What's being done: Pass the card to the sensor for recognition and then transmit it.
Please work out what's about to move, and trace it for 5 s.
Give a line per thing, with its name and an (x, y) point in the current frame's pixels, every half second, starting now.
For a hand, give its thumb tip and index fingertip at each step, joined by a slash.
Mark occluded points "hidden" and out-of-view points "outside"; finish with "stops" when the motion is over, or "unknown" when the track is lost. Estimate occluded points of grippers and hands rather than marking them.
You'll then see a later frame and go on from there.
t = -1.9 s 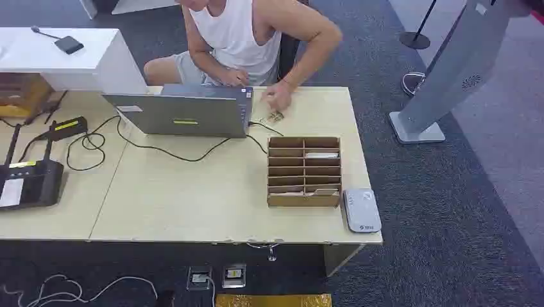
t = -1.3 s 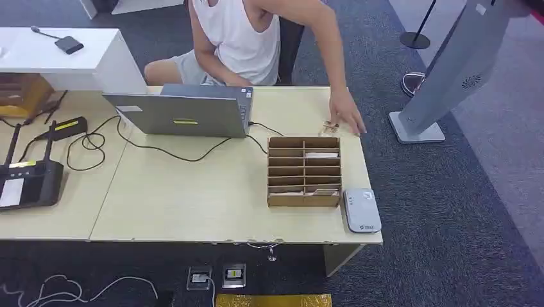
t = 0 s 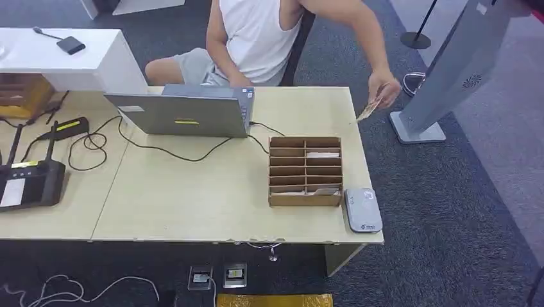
yellow card: (369, 109) (467, 41) (434, 47) (400, 95) (399, 111) (402, 113) (394, 134) (386, 157) (382, 174) (378, 187) (375, 194)
human hand on the left: (252, 83)/(247, 89) (253, 79)/(248, 86) (252, 82)/(246, 88) (249, 82)/(244, 88) (247, 82)/(242, 88) (247, 82)/(242, 88) (245, 82)/(241, 88) stops
human hand on the right: (371, 103)/(379, 102) (458, 38)/(467, 25) (427, 42)/(439, 36) (381, 84)/(395, 83) (362, 97)/(370, 94) (281, 63)/(275, 60) (243, 66)/(237, 69) (236, 73)/(235, 81) (237, 64)/(236, 75) (239, 60)/(237, 71) (239, 56)/(236, 68)
robot hand: outside outside (480, 121)/(523, 46) (419, 131)/(450, 65) (406, 123)/(433, 69) (397, 119)/(415, 92) (385, 138)/(397, 122) (379, 162)/(388, 148) (376, 180)/(384, 167) (372, 191)/(380, 178) (368, 198)/(376, 185)

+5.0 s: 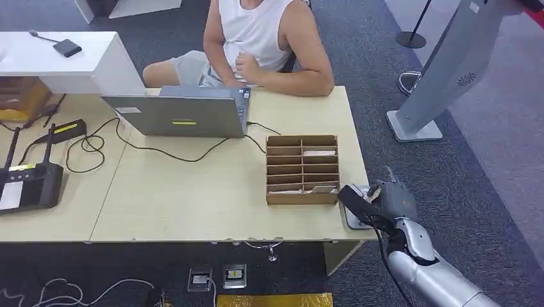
yellow card: (375, 194) (385, 162) (378, 128) (352, 118) (327, 120) (304, 120) (282, 119) (273, 119) stops
human hand on the right: (239, 56)/(236, 68) (236, 57)/(230, 77) (294, 93)/(306, 103) (333, 118)/(348, 121) (320, 118)/(325, 122) (298, 116)/(300, 121) (277, 115)/(274, 120) (268, 114)/(263, 120) stops
robot hand: (368, 198)/(376, 185) (378, 168)/(387, 153) (371, 137)/(380, 117) (347, 127)/(354, 102) (328, 139)/(333, 108) (315, 158)/(319, 117) (303, 177)/(306, 125) (300, 190)/(304, 137) (304, 194)/(312, 146) (311, 191)/(320, 148) (316, 191)/(324, 152)

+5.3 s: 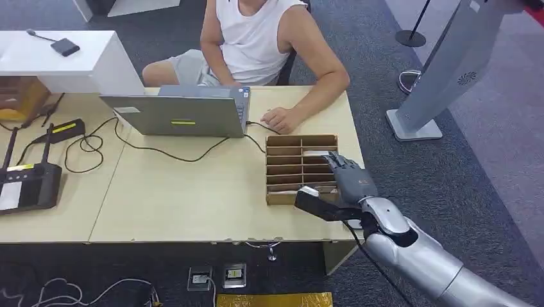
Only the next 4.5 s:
pale printed card: (324, 191) (324, 191) (323, 192) (322, 193) (322, 193) (323, 190) (334, 152) (336, 120) (330, 123) (328, 130)
human hand on the right: (268, 114)/(262, 120) (268, 114)/(262, 120) (268, 114)/(262, 120) (268, 114)/(262, 120) (268, 114)/(262, 120) (269, 113)/(263, 120) (272, 111)/(272, 120) (297, 101)/(294, 116) (318, 109)/(308, 120) (324, 122)/(311, 127)
robot hand: (317, 195)/(323, 156) (316, 198)/(320, 159) (318, 198)/(322, 173) (320, 200)/(324, 182) (321, 201)/(326, 183) (321, 196)/(328, 181) (334, 159)/(336, 142) (338, 128)/(338, 107) (331, 130)/(334, 109) (328, 137)/(333, 116)

